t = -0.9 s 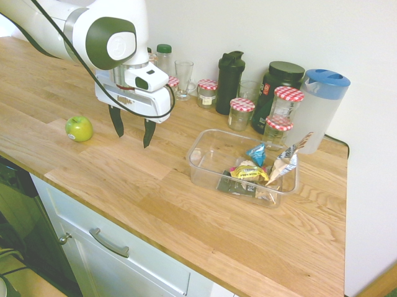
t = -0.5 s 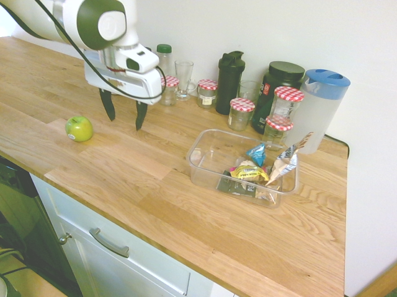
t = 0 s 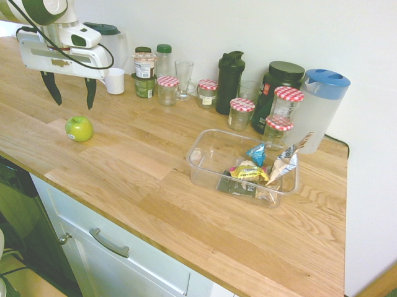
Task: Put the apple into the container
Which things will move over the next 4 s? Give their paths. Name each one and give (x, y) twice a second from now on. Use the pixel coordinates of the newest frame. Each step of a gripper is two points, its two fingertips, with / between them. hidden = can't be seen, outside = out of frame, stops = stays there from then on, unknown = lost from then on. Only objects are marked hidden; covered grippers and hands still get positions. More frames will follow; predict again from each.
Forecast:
green apple: (79, 129) (79, 129) (79, 129) (81, 125) (156, 95) (212, 143) (214, 151) (213, 155) (212, 159)
robot gripper: (60, 105)/(89, 109) (63, 127)/(92, 129) (66, 134)/(94, 135) (69, 131)/(95, 132) (141, 100)/(170, 109) (197, 147)/(224, 158) (200, 146)/(227, 158) (199, 142)/(227, 154) (198, 138)/(226, 150)

